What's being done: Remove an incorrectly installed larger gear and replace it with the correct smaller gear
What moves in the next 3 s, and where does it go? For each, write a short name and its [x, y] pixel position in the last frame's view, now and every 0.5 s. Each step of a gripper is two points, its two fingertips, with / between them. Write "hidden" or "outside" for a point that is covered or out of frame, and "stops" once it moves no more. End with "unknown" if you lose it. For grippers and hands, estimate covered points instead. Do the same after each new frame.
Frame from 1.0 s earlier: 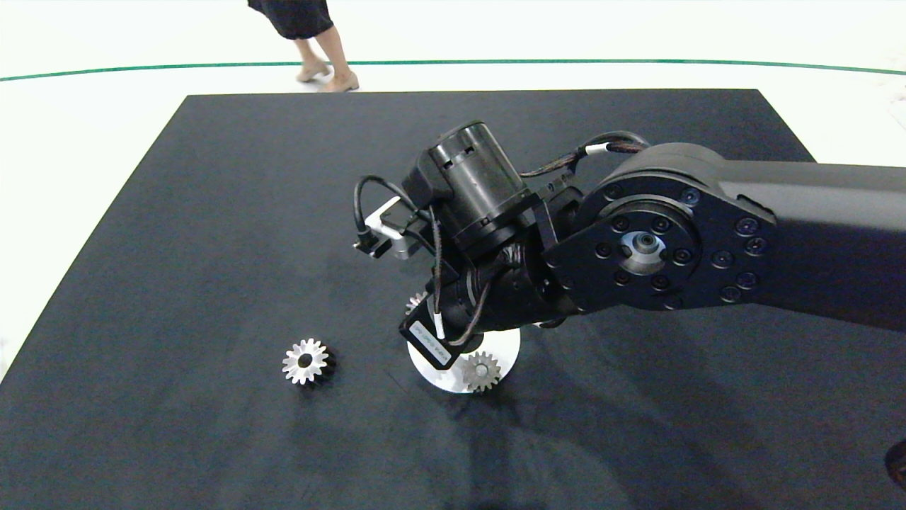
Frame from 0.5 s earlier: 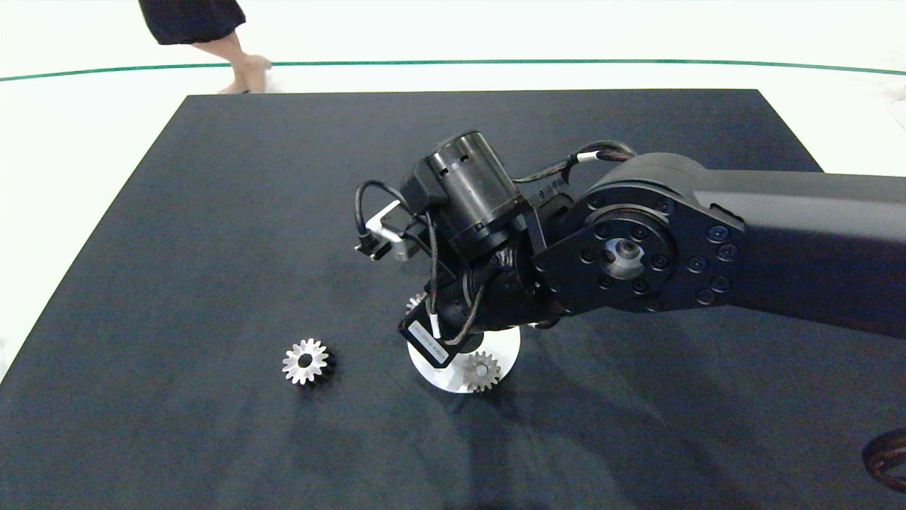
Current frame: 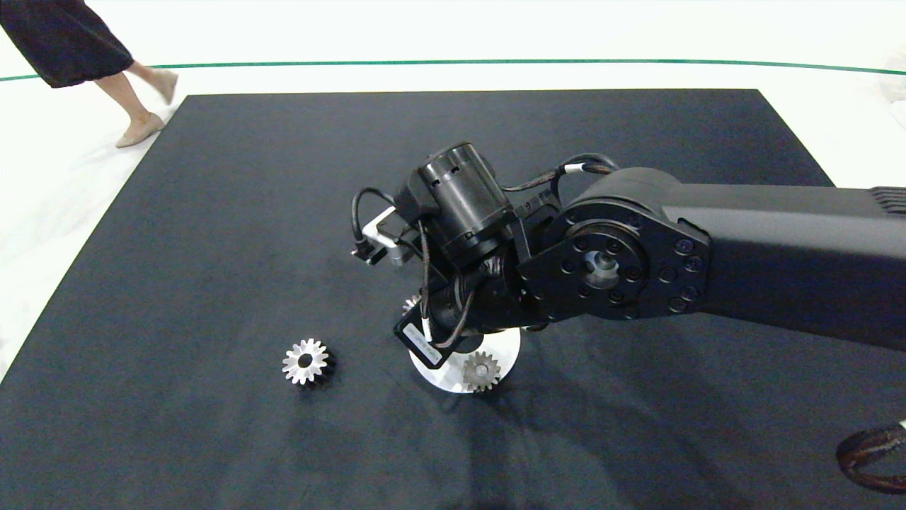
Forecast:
robot's left gripper: outside outside outside outside outside outside outside/[41, 219]
robot's right gripper: [412, 322]/[430, 303] [409, 320]/[427, 300] [407, 318]/[425, 299] [408, 321]/[425, 302] [388, 344]/[444, 284] [427, 315]/[486, 255] [636, 264]/[720, 215]

